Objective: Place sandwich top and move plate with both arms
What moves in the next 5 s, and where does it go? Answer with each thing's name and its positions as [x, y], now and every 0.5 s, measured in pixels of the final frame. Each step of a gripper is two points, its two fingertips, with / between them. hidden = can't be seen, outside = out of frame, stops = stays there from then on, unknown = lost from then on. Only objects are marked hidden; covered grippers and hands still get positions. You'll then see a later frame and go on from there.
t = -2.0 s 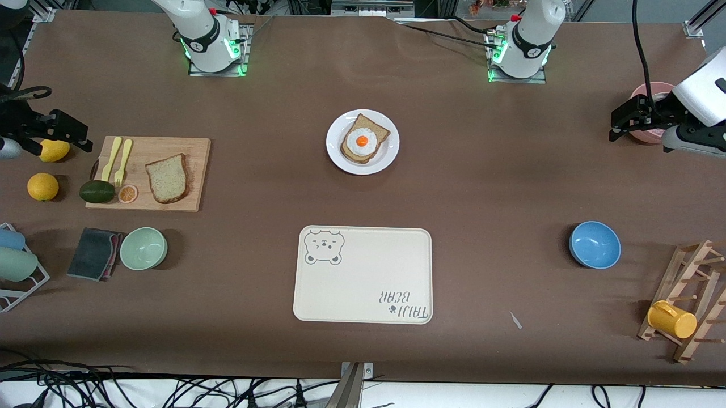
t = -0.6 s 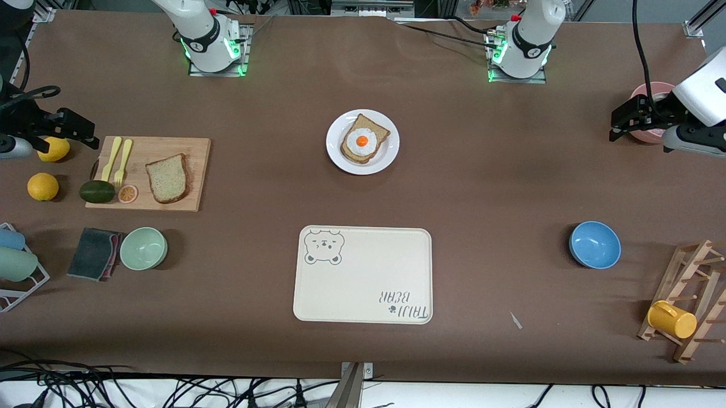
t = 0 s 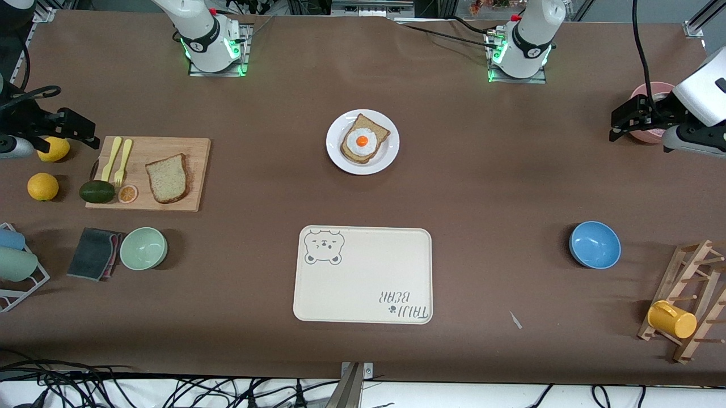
robot's right gripper: [50, 148]/[96, 145] [51, 148]/[96, 145] [51, 147]/[97, 144] [52, 147]/[97, 143] [59, 144]/[103, 140] [108, 164]/[145, 161] [153, 182]/[186, 183] [173, 189]/[194, 191] [174, 190]/[192, 193] [181, 191]/[184, 192] [180, 192]/[182, 193]

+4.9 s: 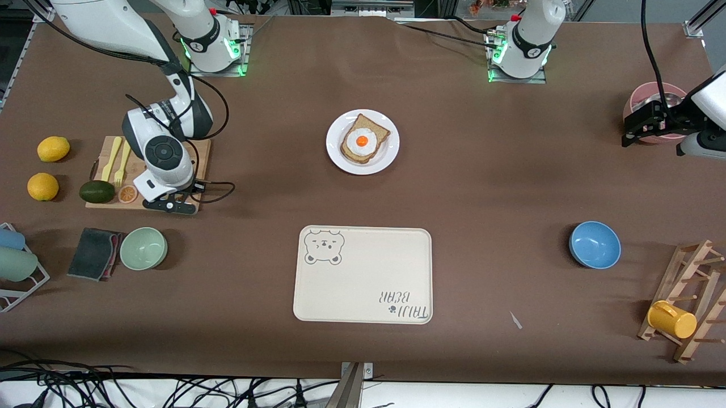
plain bread slice: hidden hidden hidden hidden [349, 129] [357, 136] stops
robot's left gripper: [625, 142]/[675, 150] [626, 142]/[677, 150] [634, 142]/[685, 150] [634, 142]/[684, 150] [634, 142]/[685, 150] [634, 142]/[685, 150] [635, 142]/[685, 150] [635, 145]/[685, 152] [610, 154]/[653, 161] [569, 167]/[596, 178] [520, 175]/[537, 186]
robot's right gripper: [180, 192]/[183, 192] [181, 194]/[183, 195] [218, 185]/[220, 185] [299, 160]/[301, 161] [343, 148]/[345, 149] [356, 155]/[357, 156] [358, 154]/[366, 161] [336, 152]/[359, 173] [246, 193]/[278, 207] [144, 214]/[183, 215] [62, 182]/[105, 185]

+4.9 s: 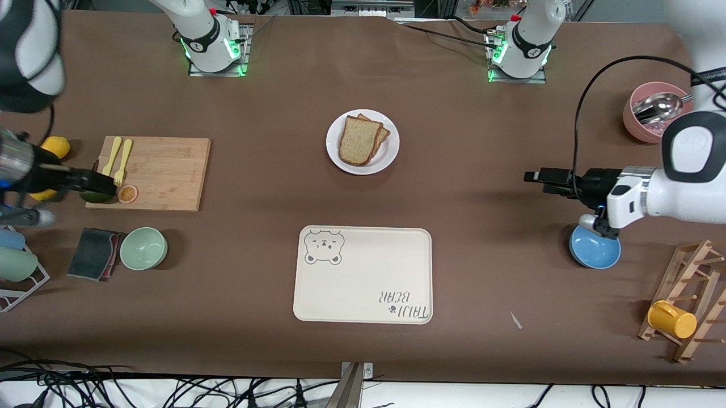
robot's left gripper: [525, 176]/[543, 187] [488, 185]/[504, 198] [447, 187]/[465, 200] [422, 175]/[437, 189] [406, 167]/[420, 179] [399, 159]/[411, 171] [391, 152]/[402, 162] [386, 149]/[396, 158] [383, 148]/[393, 158] [381, 149]/[388, 155] [381, 150]/[386, 155]
robot's right gripper: [69, 188]/[113, 191] [46, 150]/[88, 154] [47, 142]/[92, 145] [54, 143]/[100, 145] stops

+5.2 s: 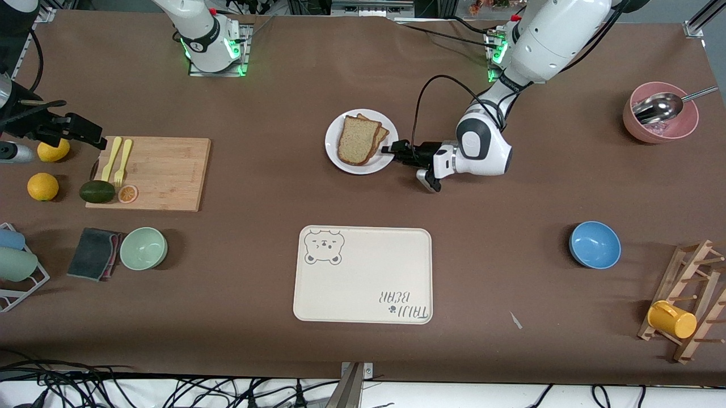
plain bread slice: [358, 141] [358, 143] [358, 146] [359, 151] [361, 157] [365, 178] [361, 217] [357, 256] [358, 276] [361, 281] [361, 282]
white plate: [362, 142] [360, 142] [359, 142] [359, 145] [361, 151] [364, 172] [359, 210] [356, 245] [357, 265] [360, 271] [360, 271]
toast with fried egg: [363, 139] [362, 139] [360, 139] [361, 142] [363, 148] [366, 169] [361, 207] [357, 242] [357, 262] [360, 268] [360, 268]
robot's left gripper: [381, 150]/[386, 155] [382, 151]/[385, 154] [384, 153]/[384, 154] [384, 155]/[384, 156] [389, 163]/[390, 163] [395, 182]/[395, 182] [391, 217]/[391, 217] [388, 249]/[389, 249] [389, 268]/[389, 269] stops

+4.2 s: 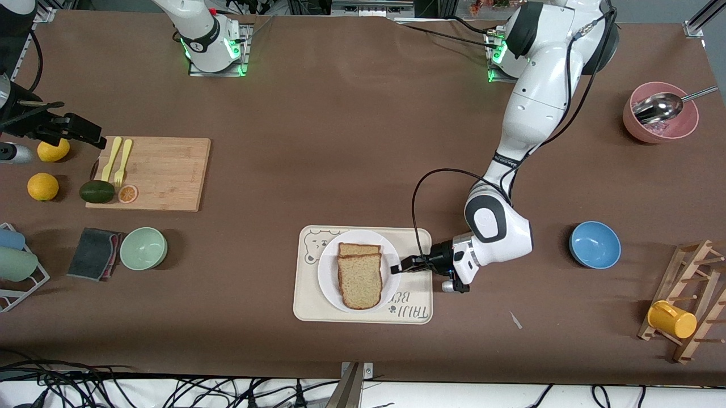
robot's left gripper: [390, 270]/[391, 270] [389, 271]/[390, 271] [387, 272]/[393, 273] [392, 273]/[405, 277] [407, 264]/[425, 273] [457, 222]/[486, 231] [532, 187]/[567, 195] [604, 155]/[644, 160] [627, 134]/[668, 137] [622, 135]/[668, 139] [623, 143]/[669, 148]
robot's right gripper: [60, 142]/[103, 145] [59, 141]/[101, 144] [51, 142]/[93, 145] [50, 147]/[93, 150] stops

